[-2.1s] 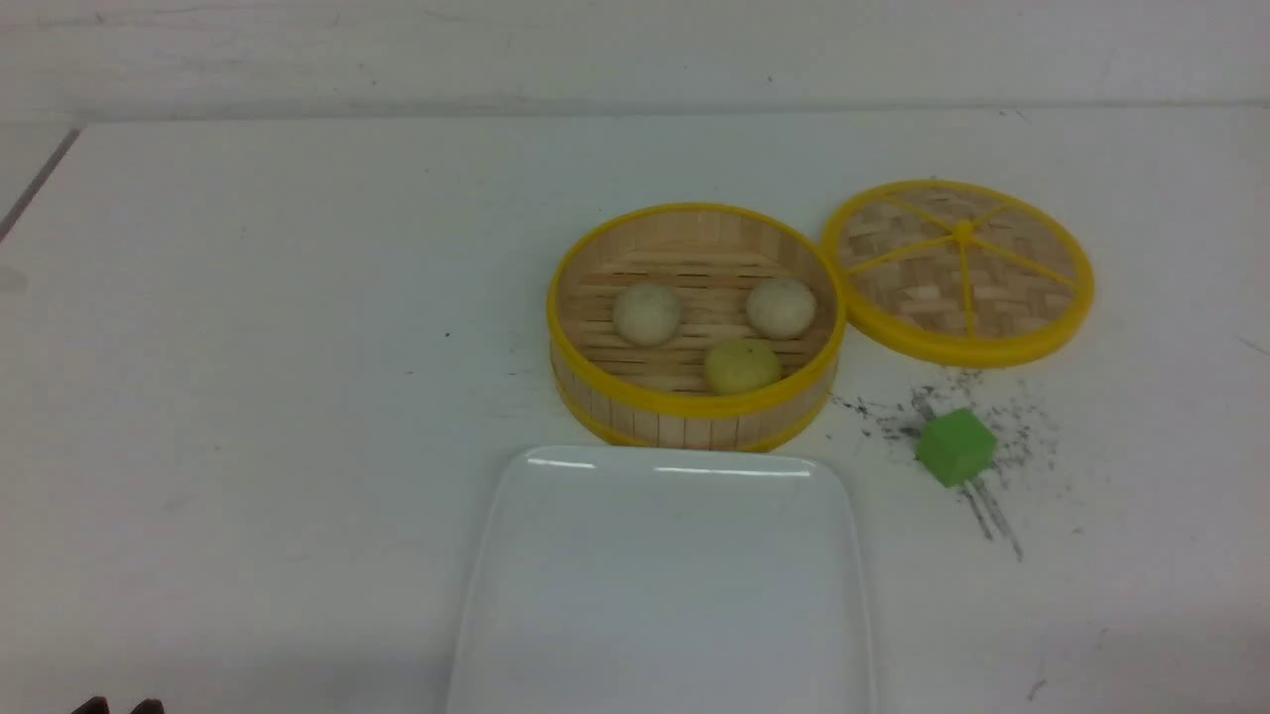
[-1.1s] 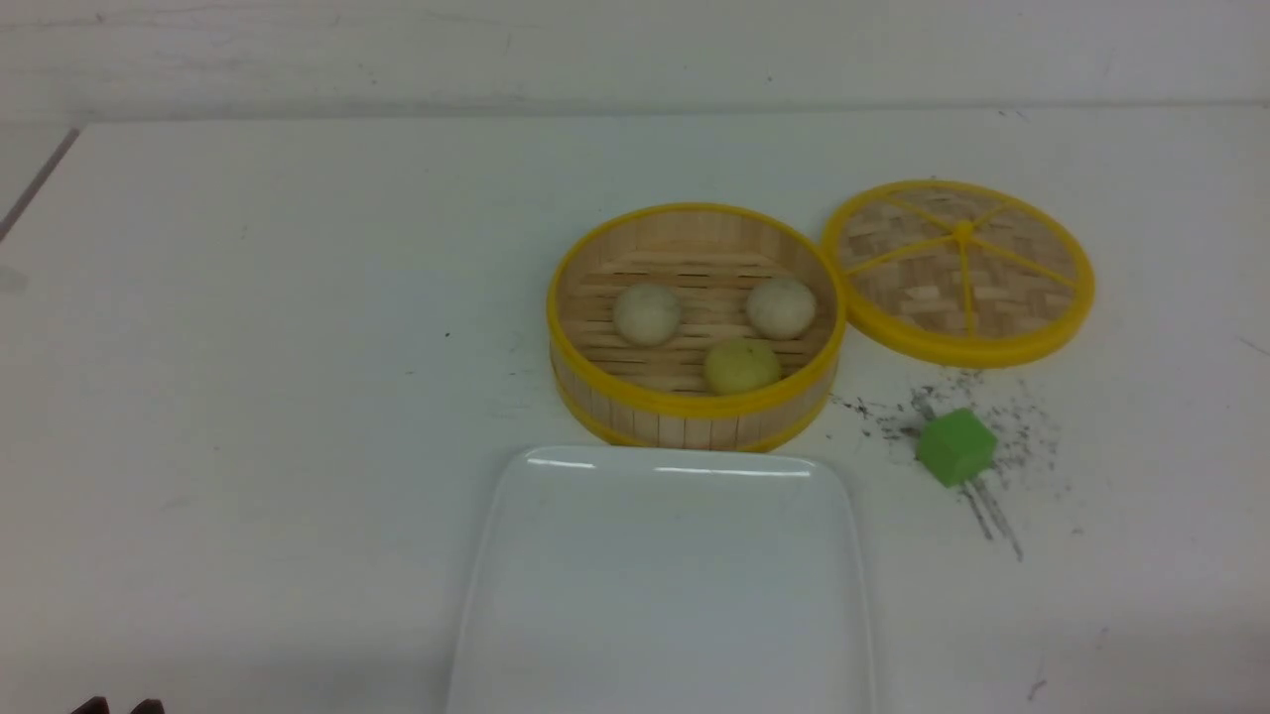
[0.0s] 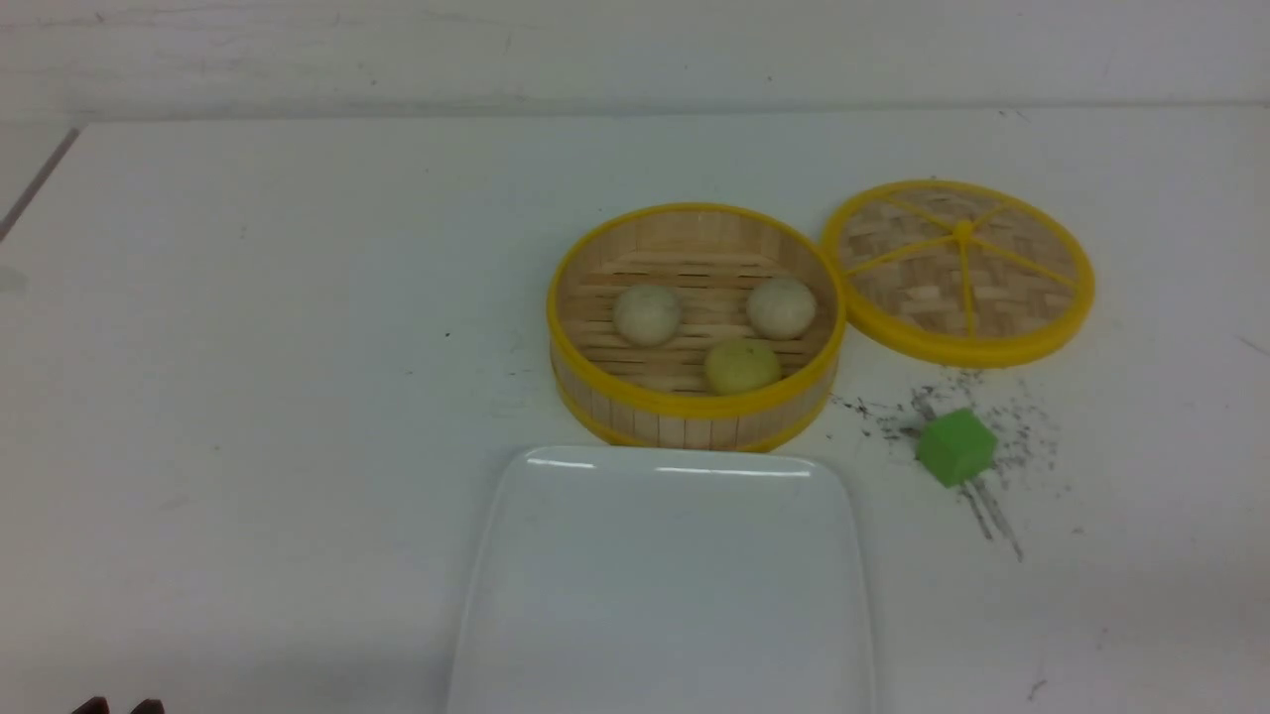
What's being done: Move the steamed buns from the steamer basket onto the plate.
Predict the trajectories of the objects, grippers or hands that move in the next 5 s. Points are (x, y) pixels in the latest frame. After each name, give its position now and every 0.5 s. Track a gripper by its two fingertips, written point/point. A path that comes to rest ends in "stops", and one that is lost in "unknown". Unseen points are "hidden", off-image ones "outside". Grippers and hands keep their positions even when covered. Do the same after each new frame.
robot's left gripper: outside outside outside outside outside outside outside (212, 670)/(233, 657) (177, 628)/(182, 609) (195, 605)/(220, 607) (259, 506)/(288, 502)

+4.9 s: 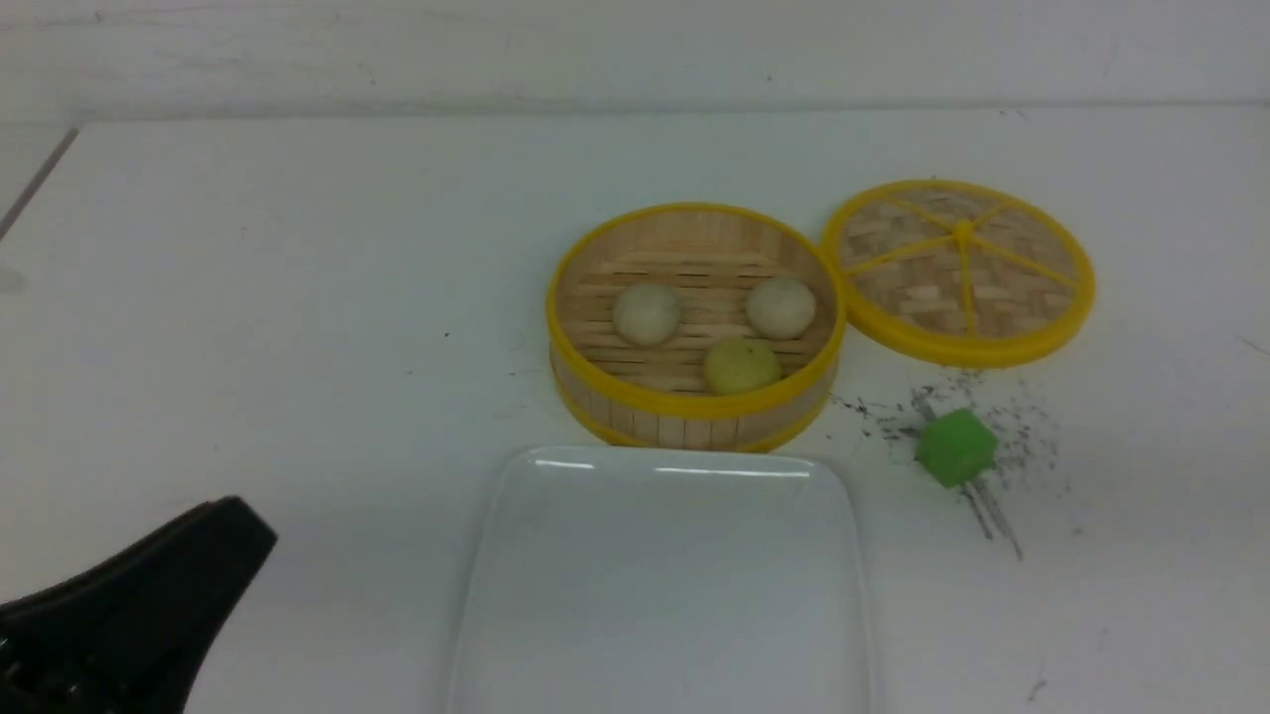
white steamed bun: (782, 307) (782, 307) (782, 307) (782, 307) (782, 307) (782, 307) (782, 307) (784, 294) (786, 278) (810, 191) (809, 262)
robot's left gripper: (221, 521)/(247, 517) (313, 415)/(346, 416) (326, 390)/(370, 391) (363, 320)/(415, 321) (365, 326)/(417, 328) (365, 327)/(418, 330) (365, 339)/(418, 345) (365, 343)/(418, 350) (359, 339)/(413, 345) (349, 332)/(404, 337) (349, 325)/(404, 327)
robot's right gripper: outside (1214, 422)/(1237, 406) (1140, 326)/(1186, 292) (1045, 212)/(1085, 187) (924, 188)/(959, 166) (817, 273)/(846, 232) (811, 296)/(838, 252) (777, 321)/(799, 272) (789, 288)/(791, 285) (816, 172)/(817, 169) (834, 215)/(836, 213)

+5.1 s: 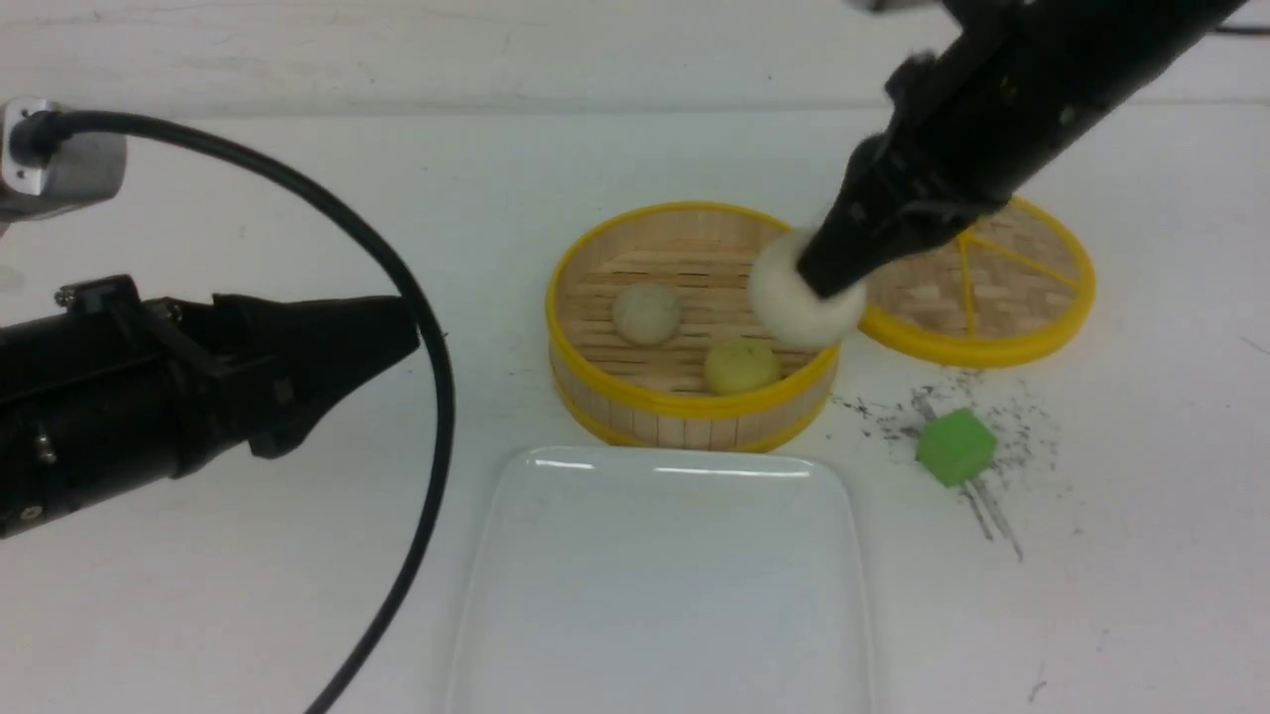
white steamed bun: (806, 290) (820, 664) (796, 668) (800, 704) stops
yellow steamed bun: (742, 369) (742, 369) (742, 369) (742, 369) (742, 369) (742, 369) (742, 369) (743, 367) (748, 335) (791, 286) (816, 465)
robot's right gripper: (815, 270)/(817, 269) (823, 651)/(825, 649) (793, 666)/(801, 652) (744, 575)/(778, 525) (817, 192)/(847, 147) (749, 310)/(776, 271) (728, 342)/(764, 291) (725, 379)/(757, 336) (739, 355)/(740, 354) (796, 184)/(796, 183) (804, 474)/(805, 472)

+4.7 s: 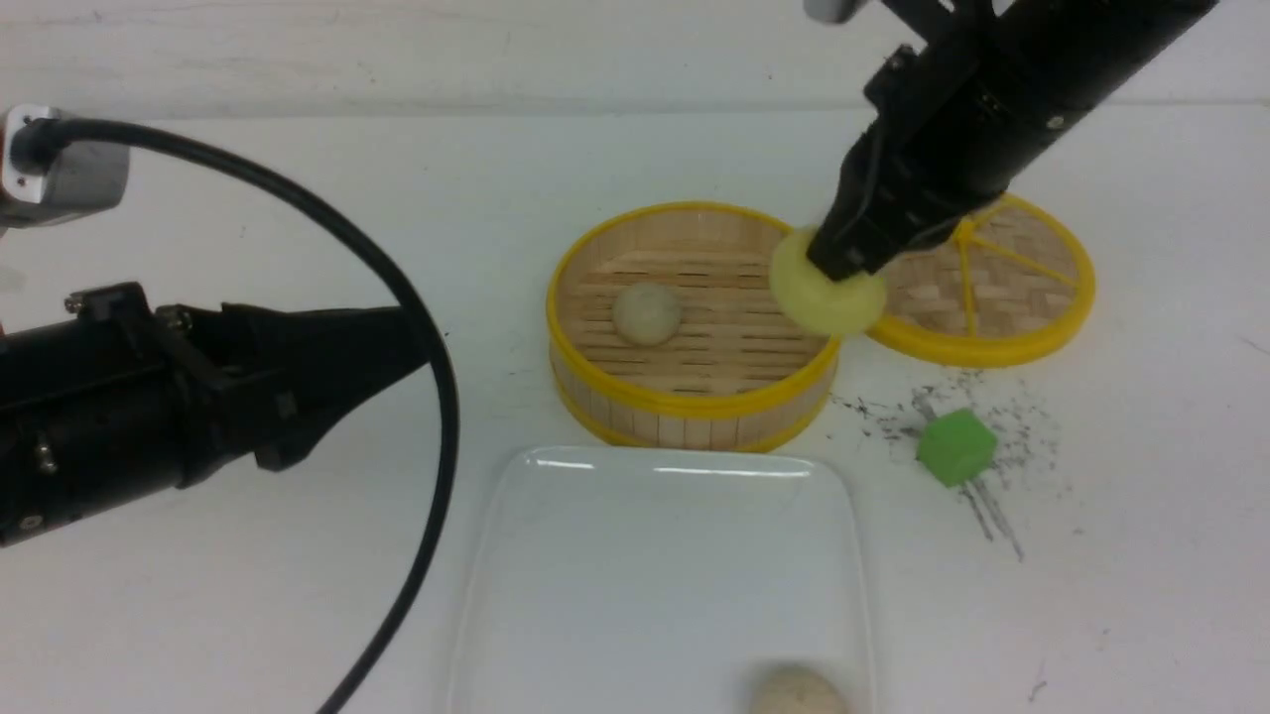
yellow steamed bun: (828, 282) (808, 587) (768, 575) (754, 623) stops
robot's left gripper: (367, 332)/(419, 335) (372, 333)/(423, 336) (376, 336)/(427, 340) (377, 336)/(428, 340) (376, 347)/(428, 354) (376, 352)/(427, 359) (367, 345)/(420, 352) (370, 347)/(422, 354) (369, 347)/(422, 354) (364, 343)/(417, 349) (361, 341)/(414, 347)
robot's right gripper: (823, 258)/(824, 257) (799, 563)/(799, 562) (761, 557)/(762, 554) (739, 566)/(763, 527) (782, 363)/(800, 311) (1151, 11)/outside outside outside outside (952, 14)/outside outside

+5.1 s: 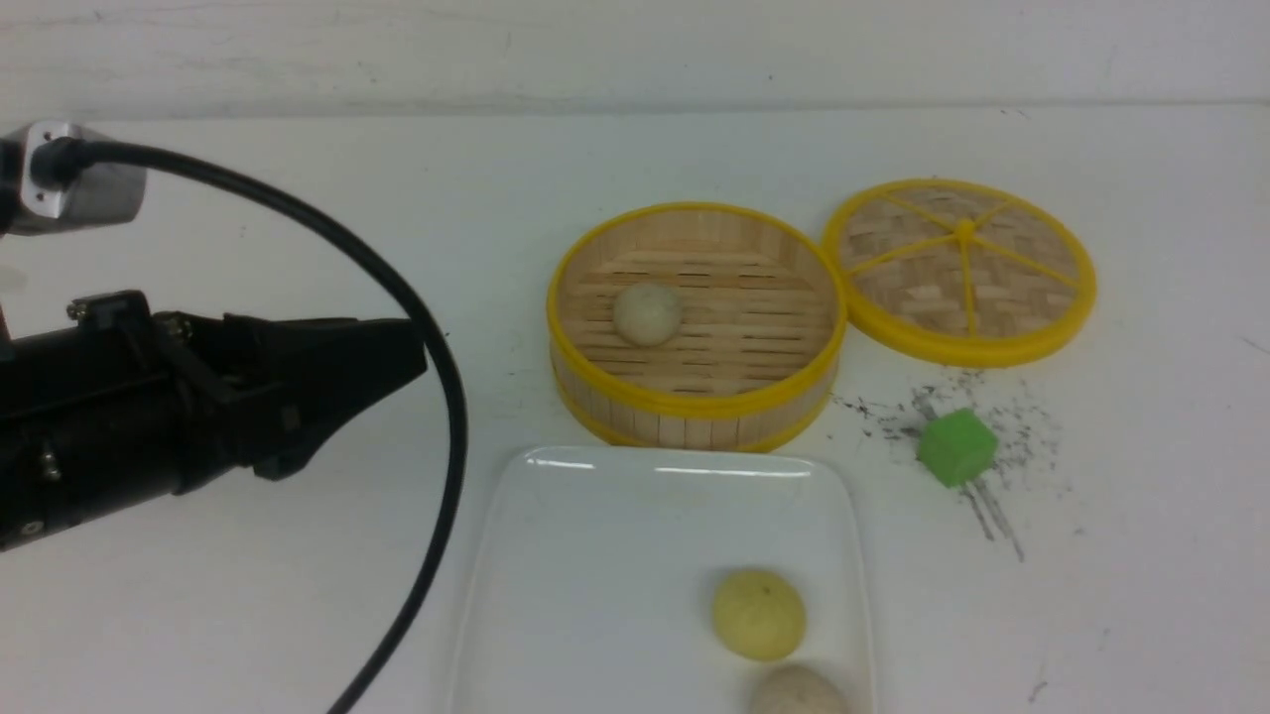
white steamed bun: (647, 313) (647, 313) (647, 313) (647, 313) (647, 313) (647, 313) (647, 313) (644, 314) (642, 315) (606, 246) (552, 265)
robot's left gripper: (361, 341)/(414, 347) (361, 340)/(413, 347) (362, 325)/(413, 329) (369, 265)/(419, 274) (533, 227)/(578, 247) (552, 251)/(593, 259) (608, 232)/(646, 256) (626, 291)/(662, 317) (629, 290)/(655, 308) (638, 242)/(640, 243) (490, 186)/(493, 188)

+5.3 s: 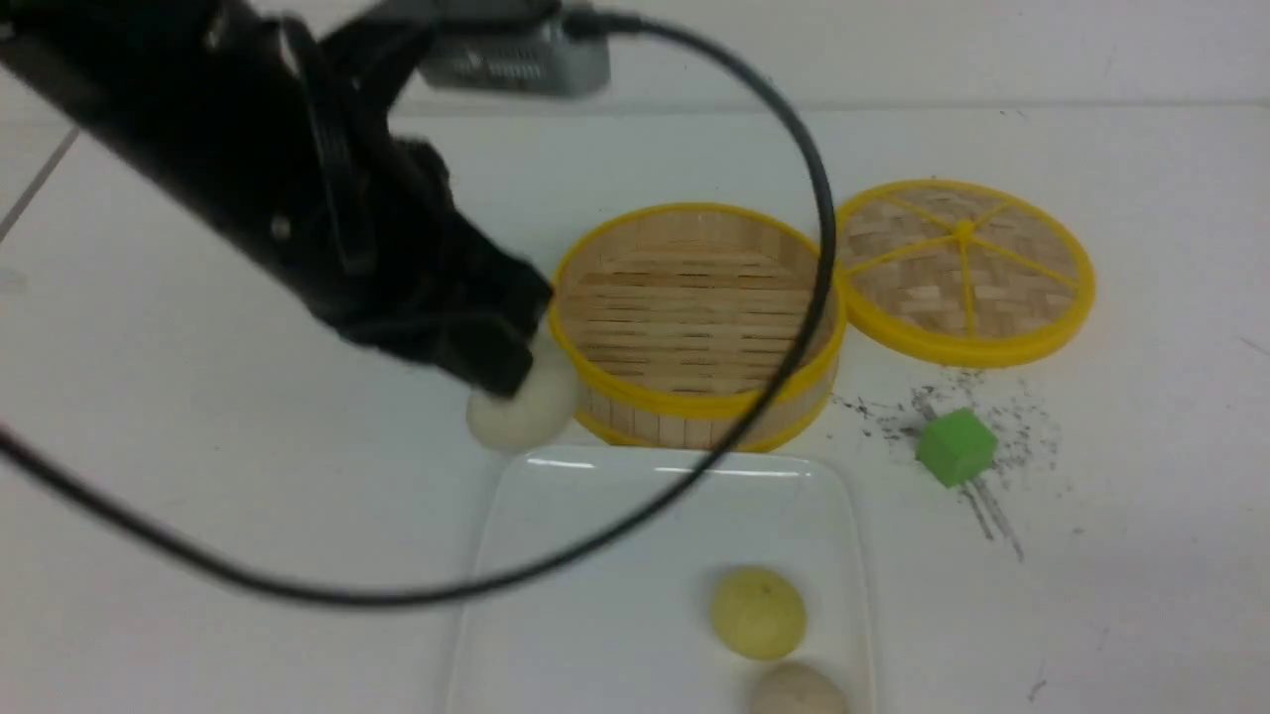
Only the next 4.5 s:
white steamed bun: (522, 397) (593, 635) (597, 690) hidden hidden (612, 711) stops
robot's left gripper: (506, 362)/(510, 363) (575, 653)/(579, 655) (586, 701)/(591, 703) (555, 700)/outside (666, 269)/(728, 325) (263, 76)/(351, 114) outside/(9, 253) outside outside outside

